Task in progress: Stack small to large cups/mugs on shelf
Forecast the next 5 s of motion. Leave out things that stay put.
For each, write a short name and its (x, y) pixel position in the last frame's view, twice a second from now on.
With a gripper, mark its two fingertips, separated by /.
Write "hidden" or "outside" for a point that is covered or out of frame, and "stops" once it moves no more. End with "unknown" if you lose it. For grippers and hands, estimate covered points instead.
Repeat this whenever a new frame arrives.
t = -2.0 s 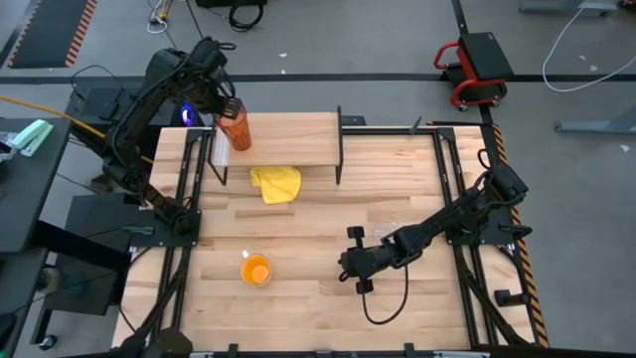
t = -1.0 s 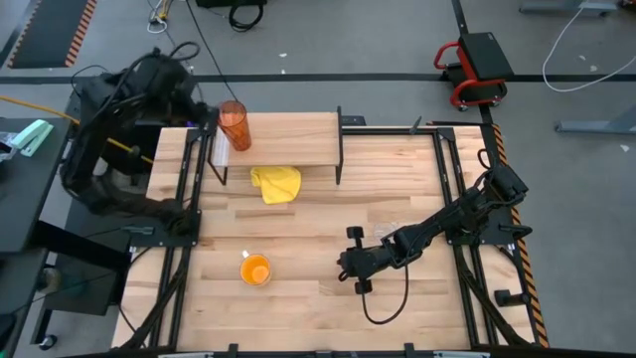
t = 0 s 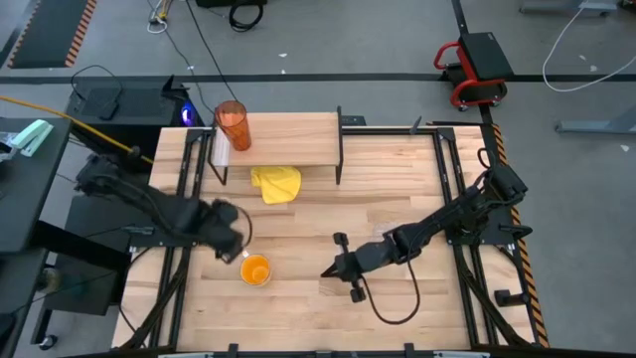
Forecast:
white mug with orange interior: (255, 270) (255, 270) (258, 271) (262, 272) (263, 270) (263, 268) (262, 271) (262, 260) stops
robot's left gripper: (221, 237)/(224, 240) (233, 255)/(234, 256) (248, 264)/(249, 265) (253, 263)/(253, 264) (255, 260)/(255, 261) (256, 260)/(256, 260) (250, 269)/(250, 270) (256, 279)/(257, 280) (252, 285)/(252, 286) (240, 272)/(240, 273) (236, 266)/(236, 267)
robot's right gripper: (322, 277)/(322, 277) (306, 273)/(306, 273) (287, 281)/(287, 281) (279, 291)/(279, 291) (275, 280)/(275, 280) (275, 272)/(275, 272) (278, 266)/(278, 266) (276, 245)/(276, 245) (283, 260)/(283, 260) (282, 280)/(282, 280) (277, 269)/(277, 269)

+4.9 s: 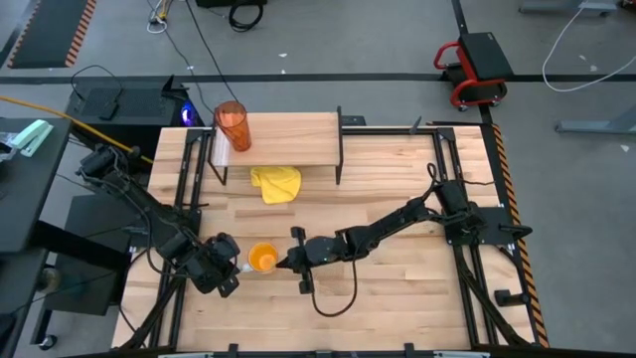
robot's left gripper: (238, 271)/(238, 271) (239, 259)/(239, 260) (246, 265)/(246, 266) (247, 265)/(247, 265) (245, 267)/(245, 268) (249, 266)/(250, 267) (248, 271)/(248, 272) (251, 261)/(251, 261) (243, 234)/(244, 235) (242, 232)/(245, 236) (244, 238)/(248, 242)
robot's right gripper: (277, 268)/(277, 268) (277, 266)/(277, 266) (275, 252)/(275, 252) (273, 243)/(273, 243) (280, 257)/(280, 257) (275, 253)/(275, 253) (278, 247)/(278, 247) (285, 257)/(285, 257) (289, 258)/(289, 258) (296, 258)/(295, 255) (300, 264)/(300, 261)

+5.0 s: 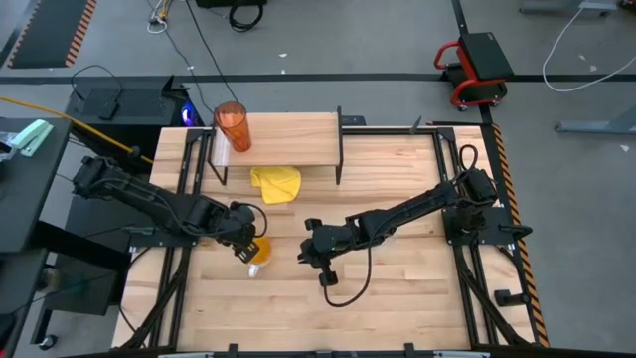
white mug with orange interior: (256, 252) (254, 251) (255, 250) (260, 246) (265, 242) (267, 241) (268, 242) (269, 242) (271, 241) (272, 244) (272, 248)
robot's left gripper: (244, 238)/(248, 242) (247, 234)/(251, 238) (252, 233)/(256, 237) (254, 232)/(255, 233) (259, 226)/(259, 226) (258, 229)/(259, 229) (259, 230)/(260, 231) (263, 229)/(264, 231) (265, 231)/(266, 233) (264, 233)/(266, 235) (259, 236)/(262, 239)
robot's right gripper: (300, 264)/(300, 261) (301, 264)/(300, 261) (301, 264)/(301, 261) (302, 264)/(301, 261) (306, 264)/(306, 262) (302, 268)/(302, 266) (292, 263)/(292, 263) (280, 260)/(279, 260) (280, 252)/(280, 252) (281, 248)/(281, 248) (287, 239)/(287, 239)

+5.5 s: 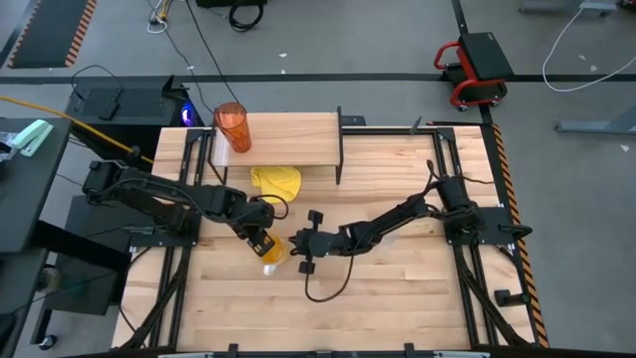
white mug with orange interior: (272, 252) (276, 249) (277, 247) (278, 246) (278, 245) (275, 242) (274, 241) (276, 237) (277, 233) (277, 228) (276, 225)
robot's left gripper: (259, 239)/(262, 242) (263, 238)/(267, 241) (264, 237)/(268, 241) (266, 237)/(270, 241) (265, 238)/(268, 242) (260, 242)/(264, 245) (260, 240)/(264, 244) (261, 238)/(265, 242) (262, 232)/(265, 236) (262, 221)/(266, 226) (262, 218)/(266, 223)
robot's right gripper: (290, 238)/(290, 237) (294, 247)/(294, 245) (296, 262)/(297, 260) (286, 257)/(286, 256) (289, 251)/(289, 250) (291, 242)/(291, 241) (291, 236)/(291, 236) (292, 232)/(293, 231) stops

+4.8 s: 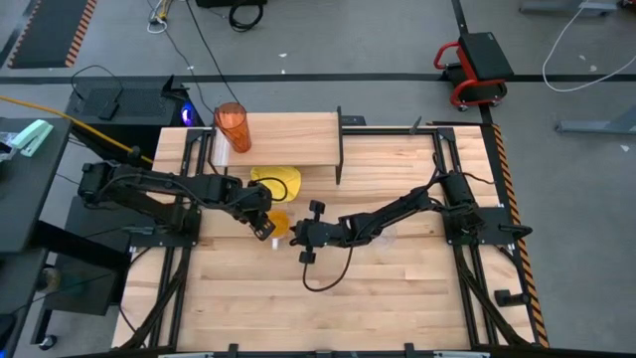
robot's right gripper: (292, 227)/(292, 227) (291, 227)/(292, 226) (291, 228)/(292, 226) (292, 234)/(292, 232) (283, 256)/(284, 253) (286, 250)/(287, 242) (279, 254)/(281, 246) (275, 249)/(277, 241) stops

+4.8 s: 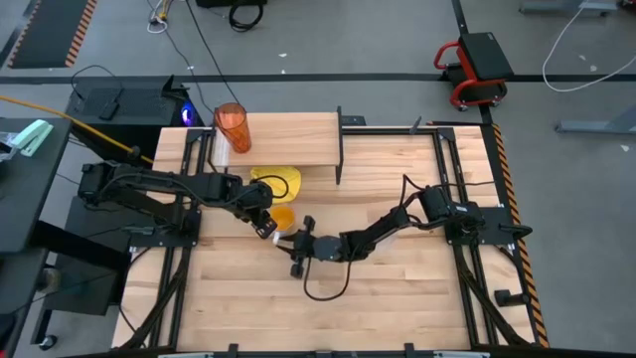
white mug with orange interior: (281, 220) (282, 220) (282, 220) (282, 216) (283, 212) (283, 208) stops
robot's left gripper: (265, 218)/(269, 222) (265, 217)/(269, 221) (266, 218)/(269, 221) (266, 219)/(269, 222) (266, 220)/(268, 223) (246, 213)/(249, 217) (243, 211)/(245, 214) (259, 202)/(261, 203) (268, 195)/(268, 195) (270, 203)/(270, 203) (268, 206)/(269, 207)
robot's right gripper: (277, 246)/(279, 239) (273, 244)/(275, 238) (274, 241)/(275, 237) (282, 233)/(282, 233) (288, 228)/(289, 228) (296, 232)/(296, 231) (306, 189)/(308, 185) (311, 206)/(313, 202) (302, 216)/(303, 213) (298, 208)/(299, 205) (299, 205)/(300, 202)

